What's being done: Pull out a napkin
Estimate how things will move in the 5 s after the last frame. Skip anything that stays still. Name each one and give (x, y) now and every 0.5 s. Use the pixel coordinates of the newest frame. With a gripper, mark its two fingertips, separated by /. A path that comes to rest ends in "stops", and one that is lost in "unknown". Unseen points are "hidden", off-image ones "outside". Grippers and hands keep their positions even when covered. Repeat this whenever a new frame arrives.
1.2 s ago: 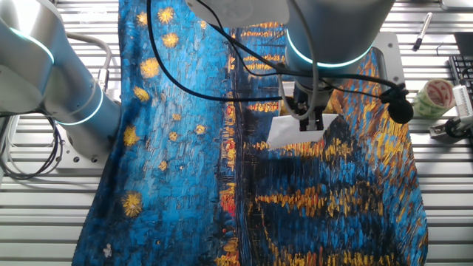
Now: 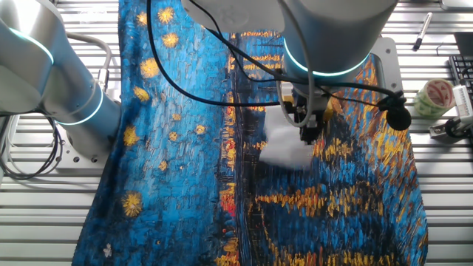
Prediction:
gripper: (302, 103)/(305, 132) (302, 94)/(306, 139) (302, 98)/(306, 136) (302, 106)/(305, 131) (303, 115)/(303, 126) (302, 120)/(302, 120) (305, 115)/(305, 115) (306, 107)/(306, 107) stops

